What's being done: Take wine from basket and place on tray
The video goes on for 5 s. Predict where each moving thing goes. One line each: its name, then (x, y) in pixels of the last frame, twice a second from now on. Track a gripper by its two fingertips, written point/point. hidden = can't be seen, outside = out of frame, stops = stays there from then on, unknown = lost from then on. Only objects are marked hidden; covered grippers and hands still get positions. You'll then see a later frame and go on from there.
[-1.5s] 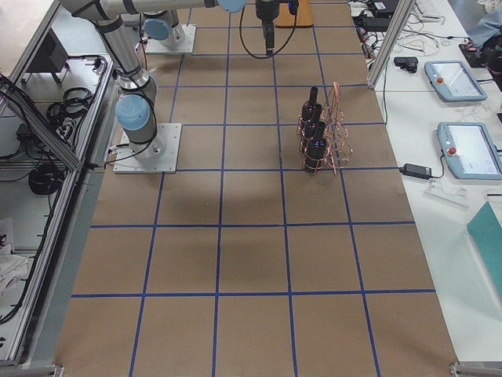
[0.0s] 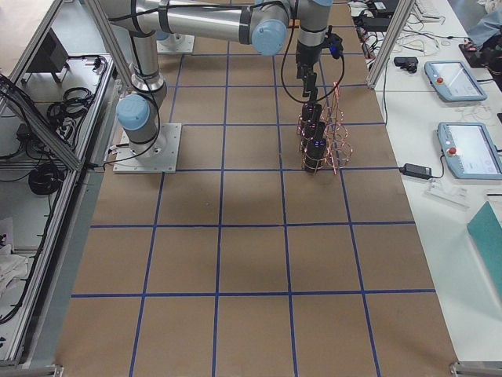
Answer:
dark wine bottle: (314, 132) (314, 132) (314, 132) (313, 130) (307, 118) (302, 107) (293, 95) (280, 83) (273, 68) (272, 55) (271, 48)
robot's right gripper: (300, 78)/(305, 95) (311, 95)/(317, 112) (313, 102)/(318, 118) (314, 108)/(317, 117) (319, 101)/(321, 107) (316, 79)/(317, 85) (291, 70)/(291, 76) (277, 57)/(276, 62) (273, 40)/(272, 45) (275, 27)/(273, 32) (270, 21)/(269, 26)

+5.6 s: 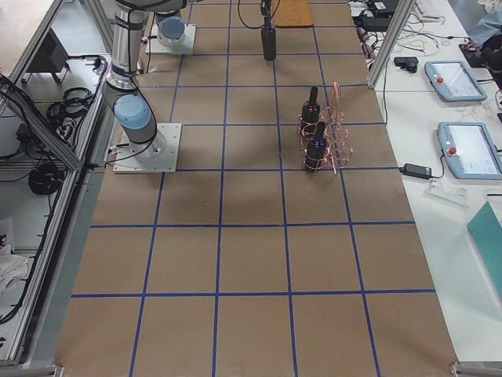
robot's left gripper: outside outside outside outside outside outside outside/(272, 5) (271, 8)/(269, 17) (269, 13)/(268, 21) (269, 16)/(268, 22) (269, 19)/(269, 22)
robot's right gripper: (268, 17)/(267, 21) (269, 16)/(267, 20) (267, 12)/(264, 21) (266, 3)/(262, 15) (267, 3)/(264, 17) (265, 19)/(264, 33) (265, 34)/(267, 48) (270, 37)/(271, 52) stops

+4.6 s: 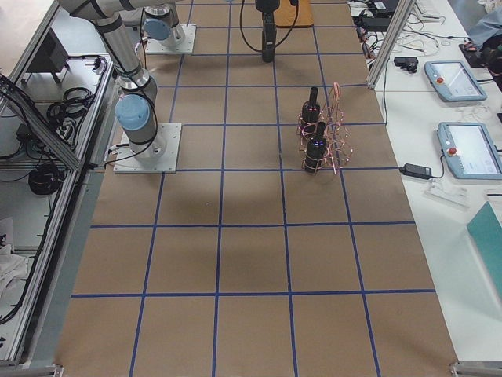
dark wine bottle: (268, 42) (271, 38) (275, 31) (283, 17) (292, 2) stops
robot's left gripper: (269, 16)/(268, 22) (270, 18)/(269, 22) (278, 3)/(277, 7) outside outside outside outside outside outside outside outside

